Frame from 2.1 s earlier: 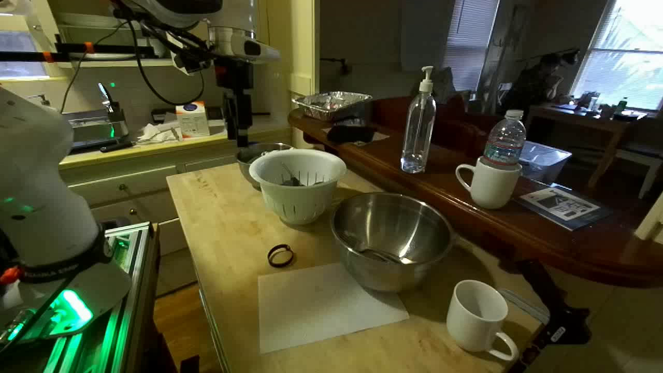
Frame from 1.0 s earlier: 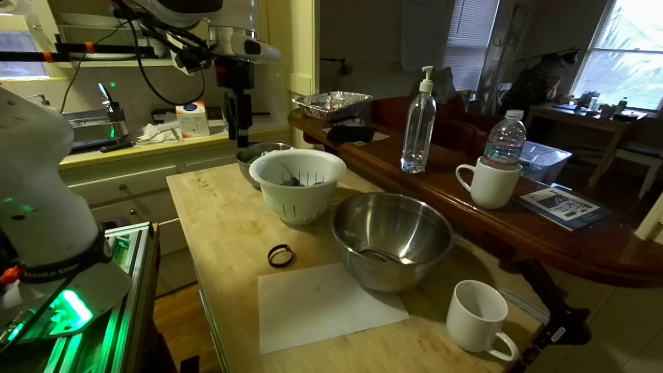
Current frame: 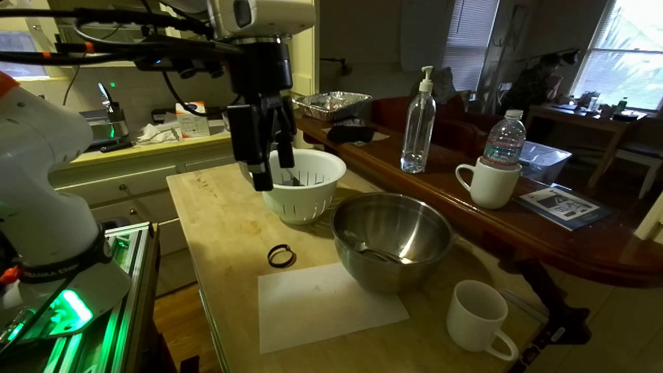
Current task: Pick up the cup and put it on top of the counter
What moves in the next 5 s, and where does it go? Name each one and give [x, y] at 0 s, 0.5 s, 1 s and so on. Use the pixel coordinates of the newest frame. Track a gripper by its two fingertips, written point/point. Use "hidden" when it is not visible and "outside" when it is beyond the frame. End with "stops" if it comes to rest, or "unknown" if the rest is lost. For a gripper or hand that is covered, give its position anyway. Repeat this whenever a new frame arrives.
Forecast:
gripper: [266, 190]/[286, 170] [303, 239]/[340, 204] [422, 301]/[467, 255] [481, 299]/[529, 262] [484, 294]/[531, 259] [509, 296]/[544, 265] [509, 342]/[539, 309] [508, 342]/[537, 309] [491, 329]/[521, 303] [486, 339]/[521, 316] [481, 346]/[514, 325]

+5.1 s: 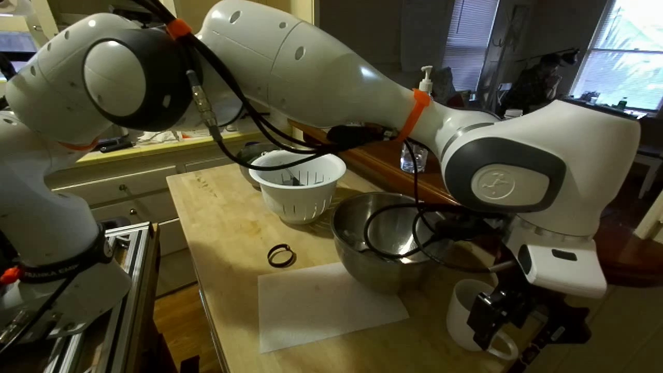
white ceramic mug: [479, 319] [478, 318] [477, 318] [475, 308] [474, 295] [472, 281] [472, 256] [450, 198] [413, 138] [376, 114] [362, 109]
gripper: [481, 347]/[513, 327] [479, 355]/[506, 340] [487, 357]/[503, 348] [495, 352]/[501, 349] [496, 343]/[502, 340] [495, 301]/[500, 297] [497, 278]/[502, 273] [492, 207]/[495, 203] [436, 140]/[437, 137] [396, 112]/[396, 110] [382, 105]/[380, 103]

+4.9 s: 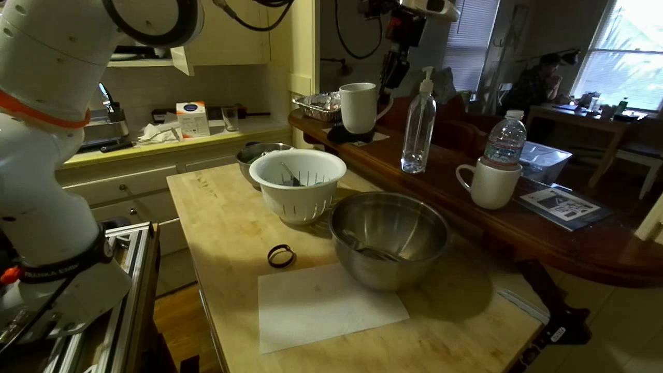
white ceramic mug: [362, 109] [363, 111] [365, 115] [364, 122] [370, 125] [376, 127] [377, 128] [379, 130] [382, 134] [394, 126] [392, 125]
gripper: [382, 105]/[381, 103] [383, 106]/[382, 104] [385, 110]/[382, 109] [381, 114]/[377, 113] [383, 114]/[379, 114] [385, 118]/[380, 118] [379, 119]/[374, 119] [378, 122]/[374, 122] [376, 127]/[371, 128] [387, 122]/[384, 123] [386, 119]/[383, 120]

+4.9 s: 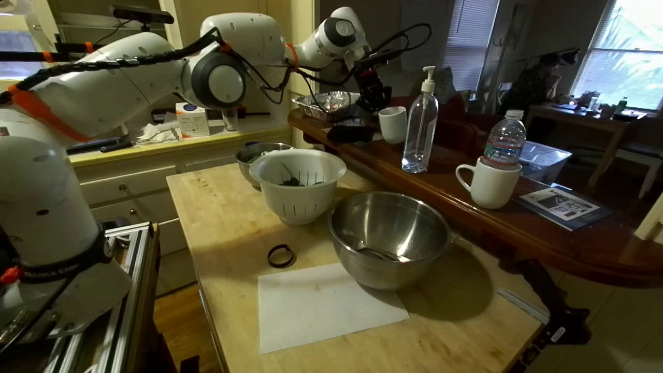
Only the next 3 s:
white ceramic mug: [393, 125] [388, 124] [386, 127] [385, 130] [384, 133] stops
gripper: [387, 119]/[383, 121] [383, 117]/[380, 119] [382, 120]/[378, 121] [380, 123]/[376, 124] [380, 125]/[376, 126] [380, 127]/[376, 128] [386, 124]/[369, 128]

